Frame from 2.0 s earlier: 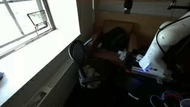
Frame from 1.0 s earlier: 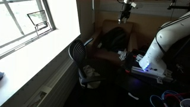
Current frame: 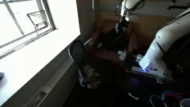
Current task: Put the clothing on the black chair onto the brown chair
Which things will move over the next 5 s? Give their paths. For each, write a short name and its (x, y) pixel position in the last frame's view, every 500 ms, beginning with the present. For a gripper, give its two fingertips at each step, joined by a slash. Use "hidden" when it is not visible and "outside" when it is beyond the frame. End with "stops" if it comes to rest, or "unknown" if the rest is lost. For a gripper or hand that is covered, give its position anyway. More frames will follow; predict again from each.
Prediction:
gripper: (123, 31)/(118, 33) (118, 43)/(112, 43) (118, 44)/(111, 44) (112, 54)/(106, 54) (108, 61)/(102, 62) (107, 59)/(101, 59) (100, 58)/(93, 57) (100, 57)/(94, 57) (98, 66)/(92, 65) (99, 71)/(93, 71) (99, 72)/(93, 73)

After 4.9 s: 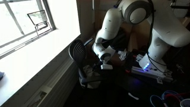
light grey cloth: (90, 77) (90, 77) (90, 77) (90, 77) (91, 71) (90, 58) (89, 52) (92, 40) (100, 37) (109, 37) (109, 44)
gripper: (100, 71)/(94, 71) (97, 75)/(91, 75) (94, 72)/(91, 72) (93, 72)/(92, 72) (92, 64)/(91, 64) (90, 47)/(90, 47) (90, 39)/(90, 39) (91, 25)/(91, 25) (102, 13)/(102, 13) (113, 26)/(113, 26) (113, 41)/(113, 41)

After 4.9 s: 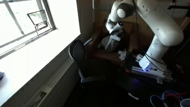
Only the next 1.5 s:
light grey cloth: (109, 43) (107, 45) (102, 40) (103, 38)
gripper: (113, 40)/(113, 40) (109, 42)/(109, 42) (101, 31)/(101, 31) (103, 27)/(103, 27)

